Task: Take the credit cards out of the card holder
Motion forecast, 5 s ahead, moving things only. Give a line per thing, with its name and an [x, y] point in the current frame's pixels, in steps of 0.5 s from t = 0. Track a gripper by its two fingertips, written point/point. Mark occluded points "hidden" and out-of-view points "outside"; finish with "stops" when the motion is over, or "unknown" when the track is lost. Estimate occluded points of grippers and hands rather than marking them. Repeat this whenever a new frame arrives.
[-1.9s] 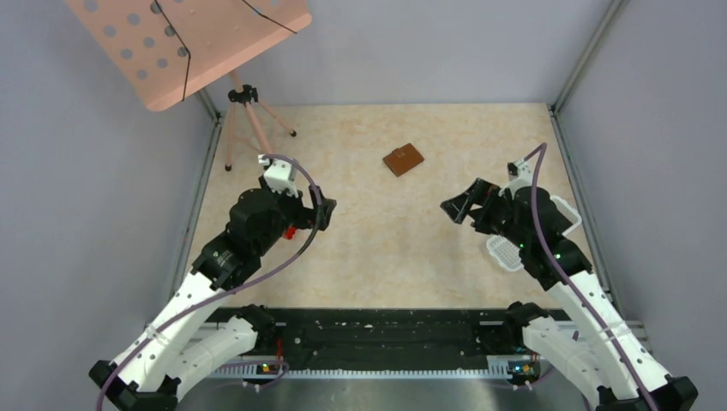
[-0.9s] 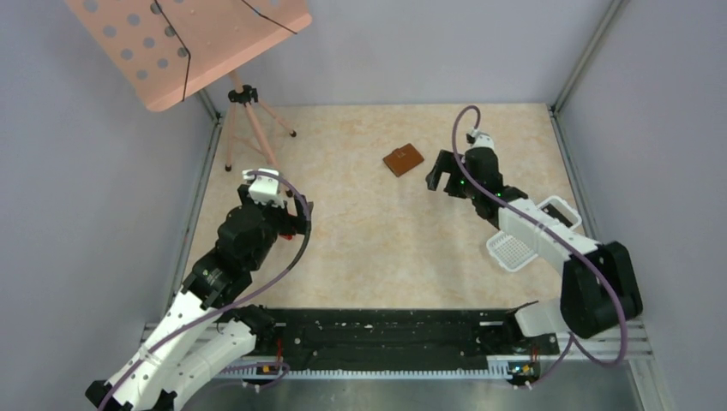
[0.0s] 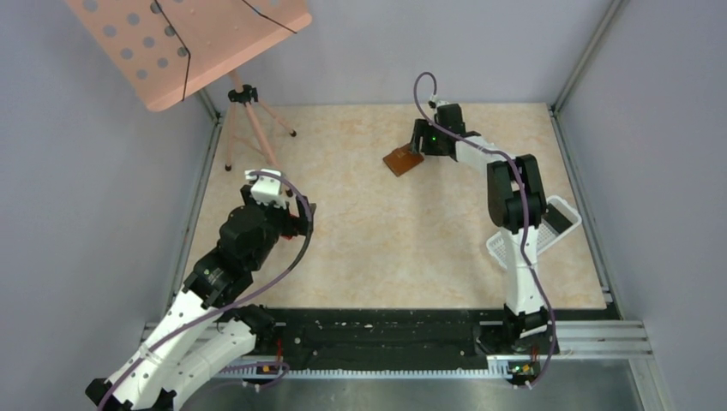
brown leather card holder: [403, 160] [400, 173] [398, 226] [414, 228] [407, 241] [373, 265] [365, 275] stops
robot's left gripper: [281, 198]/[315, 204] [285, 198]/[318, 205] [293, 203]/[324, 210] [341, 237]/[365, 238] [320, 221]/[346, 216] [290, 223]/[314, 212] [314, 244]/[332, 236] [338, 274]/[346, 268] [346, 275]/[348, 274] [351, 274]/[352, 273] [352, 272]/[354, 271]
robot's right gripper: [408, 149]/[423, 150] [414, 166]/[414, 166] [414, 217]/[414, 217] [417, 233]/[417, 233] [418, 217]/[418, 217] [378, 255]/[378, 255] [383, 239]/[387, 237] [376, 257]/[389, 254] [372, 265]/[387, 262] [373, 263]/[384, 263] [379, 258]/[379, 258]

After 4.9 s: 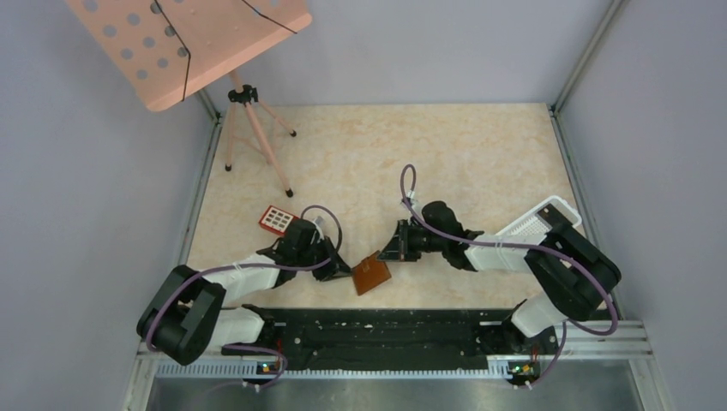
brown leather card holder: [370, 274] hidden [404, 254] [401, 257] [399, 260] [400, 261] [401, 262] stops
robot's left gripper: [352, 273]/[353, 272] [336, 231]/[354, 223] [317, 233]/[337, 225] [329, 237]/[345, 232] [359, 253]/[374, 252] [386, 246]/[403, 249] [387, 253]/[401, 257] [393, 255]/[398, 256] [399, 256]/[399, 256] [386, 257]/[386, 257] [369, 265]/[372, 265]
robot's right gripper: [378, 259]/[378, 259] [399, 214]/[399, 214] [391, 244]/[392, 243] [386, 273]/[393, 265] [407, 264]/[415, 264] [418, 267]/[424, 269] [420, 264]/[425, 266] [419, 263]/[425, 265] [416, 267]/[423, 269] [416, 264]/[422, 266] [409, 254]/[425, 255]

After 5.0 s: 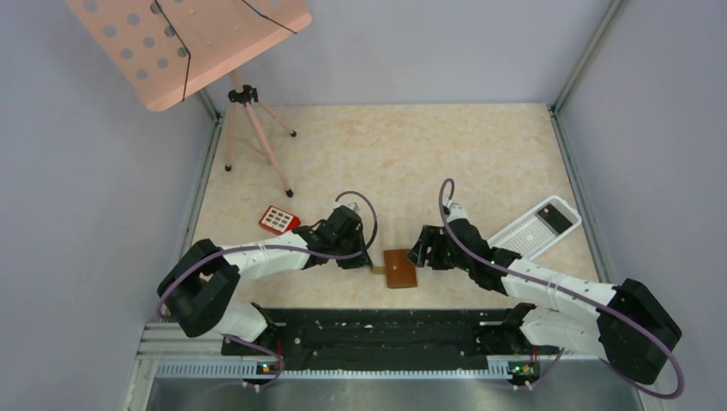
robot's right gripper: [408, 255]/[424, 256] [385, 267]/[414, 261] [389, 269]/[420, 264] [389, 269]/[420, 264] [392, 269]/[417, 266] [394, 267]/[419, 265] [416, 255]/[443, 257] [431, 261]/[454, 264] [400, 249]/[411, 250] [385, 250]/[396, 251] [394, 264]/[407, 264]

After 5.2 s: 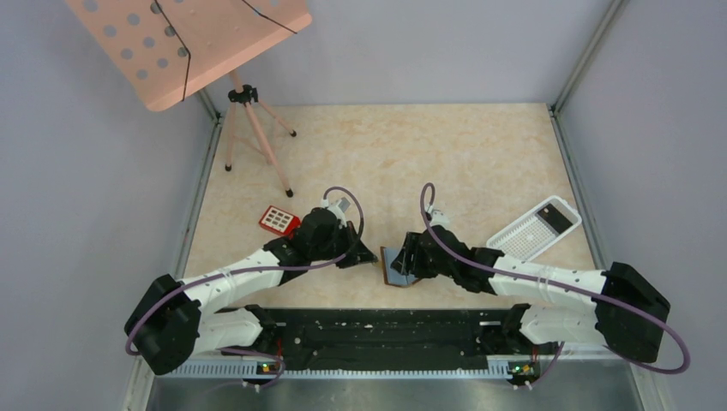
robot's right gripper: [392, 264]/[405, 265] [393, 269]/[408, 270] [404, 268]/[416, 269] [396, 251]/[408, 252] [384, 259]/[401, 260] [388, 264]/[405, 265] [392, 266]/[405, 266] [415, 264]/[428, 265] [392, 259]/[409, 258] [387, 266]/[401, 265] [390, 264]/[405, 264]

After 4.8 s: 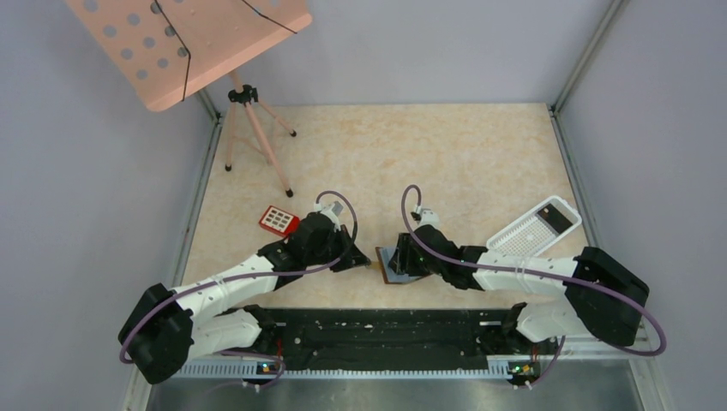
robot's left gripper: [369, 261]/[369, 261] [369, 261]/[369, 261] [368, 262]/[368, 262] [363, 262]/[363, 262] [362, 262]/[363, 262] [370, 256]/[373, 255] [377, 248]/[382, 245] [387, 243]/[390, 242] [397, 262]/[399, 261] [399, 266]/[404, 264] [398, 266]/[405, 264]
robot's right gripper: [389, 263]/[402, 263] [397, 262]/[409, 262] [409, 259]/[422, 259] [418, 258]/[431, 259] [414, 257]/[423, 257] [403, 257]/[409, 257] [395, 270]/[399, 270] [398, 269]/[401, 270] [411, 265]/[415, 265] [417, 271]/[419, 271] [418, 267]/[420, 267]

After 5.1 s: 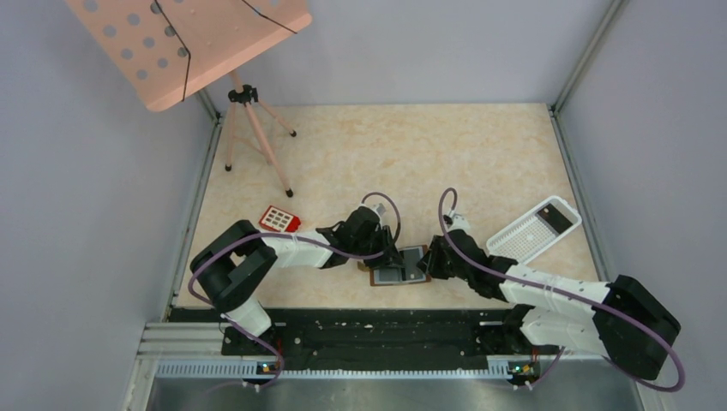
black credit card: [413, 265] [412, 265] [411, 265] [407, 265] [400, 266] [393, 266] [388, 265] [392, 274] [394, 280] [402, 268] [472, 209]
robot's left gripper: [398, 266]/[405, 264] [397, 265]/[405, 263] [400, 265]/[406, 263] [403, 266]/[403, 266] [395, 267]/[395, 267] [386, 266]/[386, 266] [379, 263]/[379, 263] [385, 274]/[385, 274] [386, 279]/[386, 279] [375, 263]/[383, 266] [348, 233]/[375, 241]
robot's right gripper: [418, 264]/[419, 264] [418, 265]/[419, 265] [418, 265]/[419, 266] [419, 266]/[420, 266] [420, 267]/[422, 268] [419, 261]/[423, 261] [416, 246]/[423, 244] [402, 256]/[409, 249] [396, 267]/[399, 263] [402, 252]/[402, 252] [479, 195]/[479, 195]

